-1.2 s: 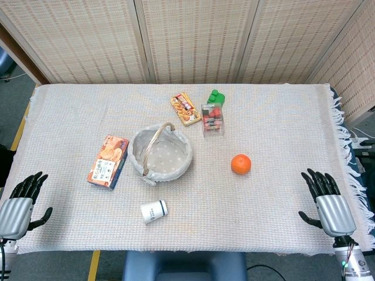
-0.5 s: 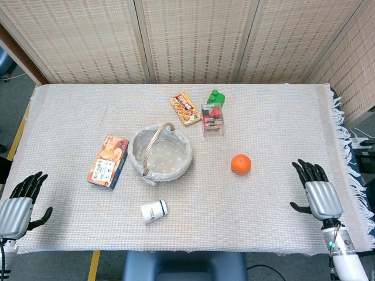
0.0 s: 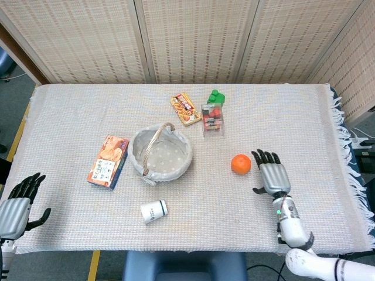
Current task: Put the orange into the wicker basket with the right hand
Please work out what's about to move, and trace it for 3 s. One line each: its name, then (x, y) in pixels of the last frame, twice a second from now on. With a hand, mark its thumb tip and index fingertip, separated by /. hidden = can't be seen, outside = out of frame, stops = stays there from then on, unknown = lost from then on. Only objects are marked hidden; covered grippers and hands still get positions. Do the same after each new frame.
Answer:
orange: (241, 164) (241, 164) (235, 160) (211, 148) (181, 147) (171, 155) (166, 153)
right robot hand: (254, 189)/(253, 152) (234, 183)/(233, 148) (229, 168)/(229, 146) (204, 157)/(205, 137) (175, 156)/(174, 137) (167, 164)/(166, 135) (193, 173)/(190, 132)

